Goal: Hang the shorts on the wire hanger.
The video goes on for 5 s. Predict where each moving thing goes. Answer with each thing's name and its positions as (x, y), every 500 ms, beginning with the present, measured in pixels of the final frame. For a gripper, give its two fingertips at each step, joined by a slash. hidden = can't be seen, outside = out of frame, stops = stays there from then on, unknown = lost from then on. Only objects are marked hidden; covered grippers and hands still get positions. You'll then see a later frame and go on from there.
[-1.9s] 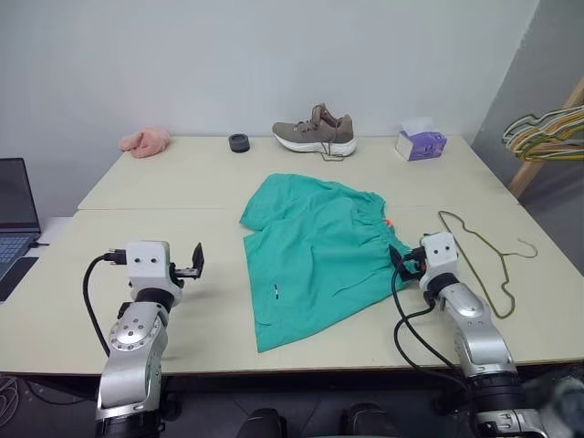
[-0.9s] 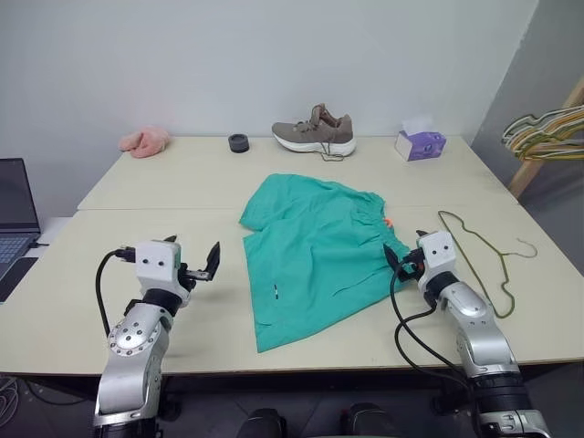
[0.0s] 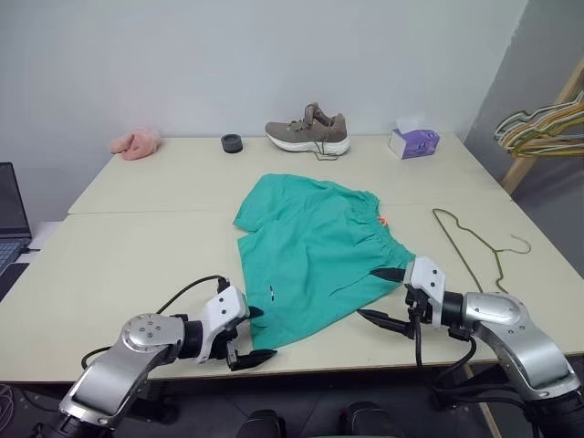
teal shorts: (312, 257) (313, 254) (306, 245) (297, 260) (298, 284) (299, 298) (302, 300) (291, 304) stops
green wire hanger: (480, 255) (480, 255) (472, 252) (472, 252) (472, 252) (472, 252) (475, 253) (459, 248) (451, 254) (400, 227) (328, 229)
left gripper: (265, 313)/(277, 351) (266, 313)/(269, 325) (245, 293)/(248, 298) (224, 335)/(228, 340) (219, 364)/(222, 374) (225, 348)/(228, 378) (249, 265)/(262, 299) (279, 245)/(290, 282) (284, 236)/(295, 274) (247, 207)/(269, 235) (251, 239)/(269, 259)
right gripper: (357, 310)/(370, 272) (367, 318)/(375, 277) (370, 283)/(373, 248) (376, 290)/(378, 285) (380, 325)/(380, 315) (372, 327)/(371, 299) (420, 262)/(435, 241) (456, 254)/(467, 243) (463, 259)/(469, 254) (419, 222)/(421, 218) (348, 207)/(349, 203)

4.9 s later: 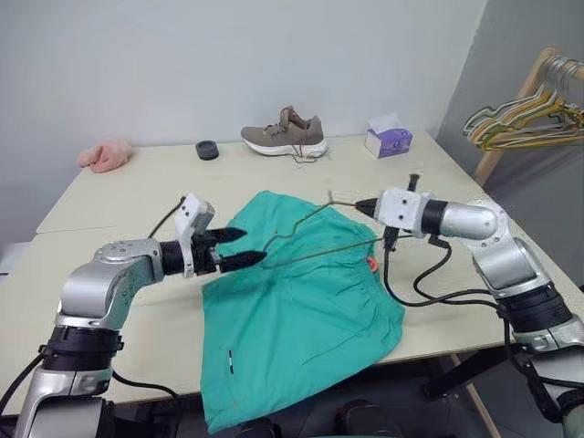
green wire hanger: (334, 229) (303, 228) (297, 236) (295, 253) (301, 262) (305, 268) (333, 271) (378, 271) (423, 272) (423, 269) (418, 268)
left gripper: (247, 233)/(267, 254) (265, 263)/(278, 282) (263, 276)/(270, 288) (255, 289)/(258, 295) (257, 291)/(259, 297) (258, 294)/(260, 300) (251, 285)/(257, 296) (239, 270)/(250, 289) (227, 254)/(243, 281) (225, 253)/(242, 281) (230, 256)/(245, 287)
right gripper: (354, 206)/(355, 203) (326, 208)/(326, 204) (334, 235)/(334, 210) (354, 260)/(357, 212) (348, 293)/(349, 260) (347, 300)/(348, 287) (370, 305)/(372, 300) (407, 315)/(408, 311) (443, 325)/(445, 322) (441, 324)/(443, 320) (435, 323)/(436, 319)

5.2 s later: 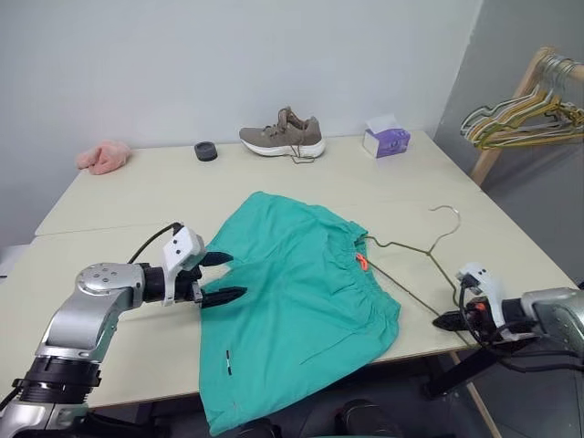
teal shorts: (288, 306) (287, 306) (282, 305) (279, 308) (276, 310) (273, 313) (272, 314) (270, 315) (270, 315) (274, 312) (278, 317)
green wire hanger: (416, 268) (390, 252) (358, 234) (333, 250) (323, 254) (314, 256) (309, 248) (304, 238) (298, 228) (289, 211) (284, 225)
left gripper: (234, 257)/(247, 289) (240, 257)/(255, 290) (230, 217)/(251, 246) (243, 218)/(255, 255) (259, 229)/(266, 266) (269, 242)/(270, 277) (267, 252)/(269, 272) (267, 260)/(269, 270) (267, 264)/(268, 268) (263, 257)/(264, 260) (250, 276)/(251, 279)
right gripper: (432, 323)/(433, 319) (396, 301)/(398, 297) (374, 280)/(376, 276) (373, 277)/(375, 274) (364, 274)/(366, 271) (356, 272)/(357, 268) (357, 290)/(361, 276) (359, 313)/(367, 285) (353, 314)/(365, 285) (355, 283)/(360, 272) (355, 274)/(357, 271)

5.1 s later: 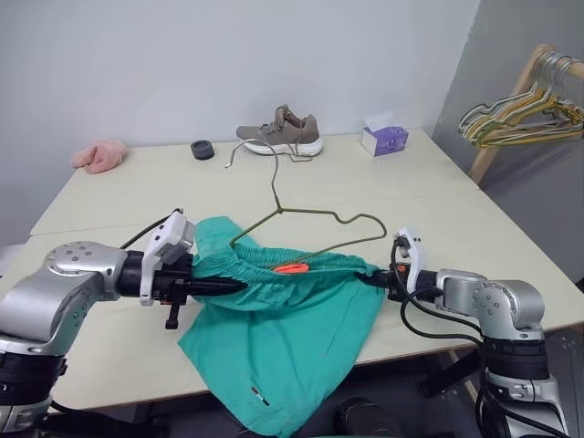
teal shorts: (279, 319) (278, 315) (276, 315) (277, 316) (277, 319) (275, 320) (269, 316) (266, 312) stops
green wire hanger: (283, 232) (276, 219) (284, 226) (283, 225) (266, 229) (253, 243) (240, 237) (235, 224) (238, 221) (243, 223) (246, 232)
left gripper: (246, 283)/(247, 287) (241, 264)/(242, 267) (245, 264)/(246, 267) (243, 266)/(244, 270) (223, 277)/(224, 281) (207, 285)/(208, 289) (198, 279)/(199, 283) (198, 268)/(199, 271) (203, 265)/(204, 268) (207, 266)/(208, 270) (205, 273)/(206, 277)
right gripper: (355, 276)/(357, 272) (358, 282)/(360, 278) (352, 276)/(360, 262) (349, 275)/(351, 270) (355, 268)/(356, 264) (357, 267)/(358, 263) (364, 272)/(365, 268) (346, 283)/(353, 261) (313, 279)/(321, 260) (304, 267)/(307, 262) (318, 264)/(320, 260)

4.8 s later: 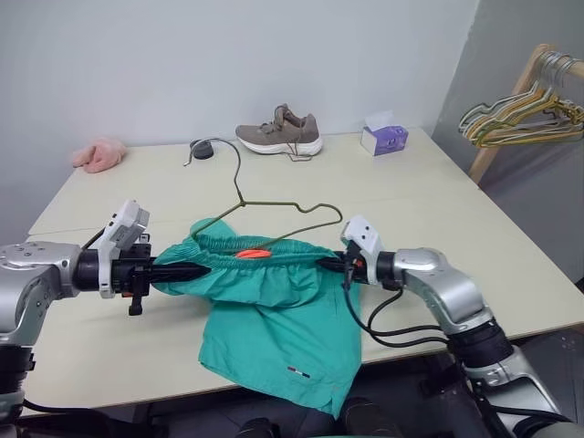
green wire hanger: (246, 224) (246, 244) (243, 250) (240, 257) (246, 259) (243, 256) (233, 229) (231, 219) (229, 218) (223, 227) (217, 236)
left gripper: (210, 268)/(211, 272) (198, 280)/(199, 284) (196, 282)/(196, 286) (193, 284)/(193, 287) (200, 289)/(200, 292) (203, 291)/(203, 295) (203, 270)/(204, 273) (205, 262)/(206, 266) (202, 265)/(203, 268) (186, 274)/(187, 278) (176, 281)/(177, 285)
right gripper: (315, 263)/(317, 259) (322, 265)/(324, 261) (324, 271)/(326, 266) (325, 278)/(328, 272) (328, 280)/(331, 274) (319, 291)/(328, 275) (323, 282)/(331, 257) (308, 275)/(320, 255) (312, 258)/(317, 253) (326, 249)/(329, 244) (329, 248)/(331, 244)

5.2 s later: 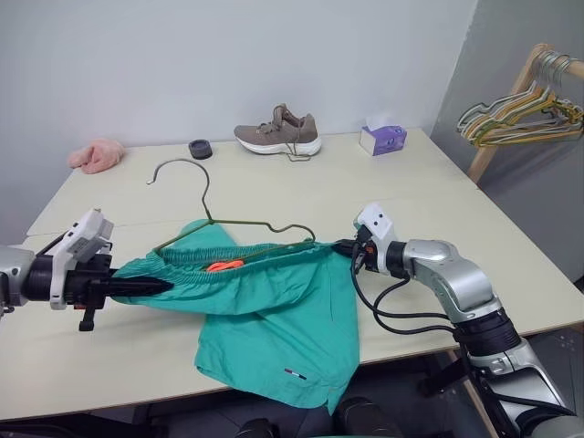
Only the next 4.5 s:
teal shorts: (257, 309) (257, 310) (259, 310) (260, 309) (256, 301) (258, 295) (257, 291) (257, 290) (261, 277) (261, 279)
green wire hanger: (214, 240) (213, 242) (215, 244) (218, 244) (208, 236) (203, 208) (201, 199) (204, 199) (209, 192) (215, 203)
left gripper: (172, 284)/(173, 287) (171, 282)/(172, 286) (174, 287)/(175, 291) (177, 288)/(178, 292) (171, 278)/(172, 282) (178, 255)/(179, 258) (183, 248)/(184, 252) (185, 249)/(186, 253) (190, 244)/(191, 247) (186, 252)/(186, 256)
right gripper: (330, 247)/(332, 244) (331, 248)/(332, 245) (333, 248)/(335, 245) (338, 244)/(340, 241) (346, 241)/(348, 236) (321, 248)/(330, 235) (285, 242)/(301, 220) (289, 235)/(296, 227) (310, 212)/(314, 208) (321, 211)/(324, 207)

